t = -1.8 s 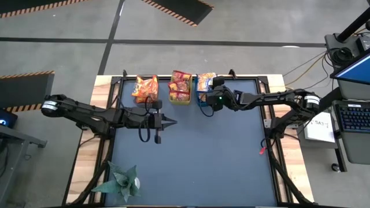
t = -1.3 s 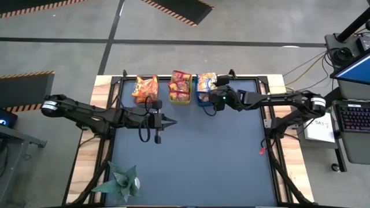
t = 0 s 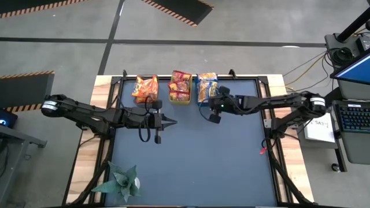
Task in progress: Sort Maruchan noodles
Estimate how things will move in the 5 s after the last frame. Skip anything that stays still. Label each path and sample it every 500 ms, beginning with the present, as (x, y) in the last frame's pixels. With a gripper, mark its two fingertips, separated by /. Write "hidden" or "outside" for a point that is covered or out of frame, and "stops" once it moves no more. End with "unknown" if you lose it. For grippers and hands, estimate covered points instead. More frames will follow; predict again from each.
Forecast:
robot's right gripper: (208, 104)/(209, 102) (209, 109)/(209, 109) (214, 103)/(214, 103) (212, 108)/(212, 108) (214, 100)/(214, 100) (212, 97)/(212, 97) (206, 97)/(206, 97) (205, 95)/(205, 95) (205, 81)/(205, 81) stops

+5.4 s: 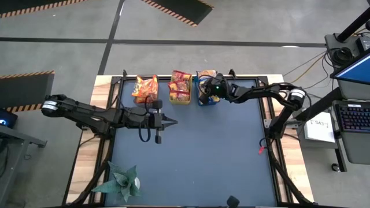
robot's left gripper: (177, 122)/(177, 122) (177, 122)/(177, 122) (159, 119)/(159, 119) (149, 117)/(149, 117) (144, 115)/(144, 115) stops
robot's right gripper: (203, 86)/(203, 86) (206, 82)/(206, 82) (212, 98)/(212, 98) (222, 102)/(222, 102) (228, 104)/(228, 104) (230, 106)/(230, 106) (230, 101)/(230, 101) (228, 84)/(228, 84) (220, 74)/(220, 74) (214, 76)/(214, 76) (215, 76)/(215, 76)

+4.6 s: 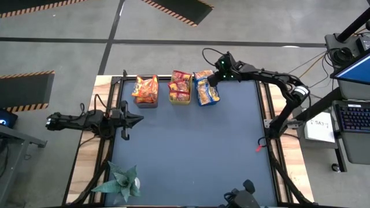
robot's right gripper: (213, 76)/(213, 76) (216, 75)/(216, 75) (224, 93)/(224, 93) (237, 101)/(237, 101) (237, 108)/(237, 107) (235, 111)/(235, 111) stops

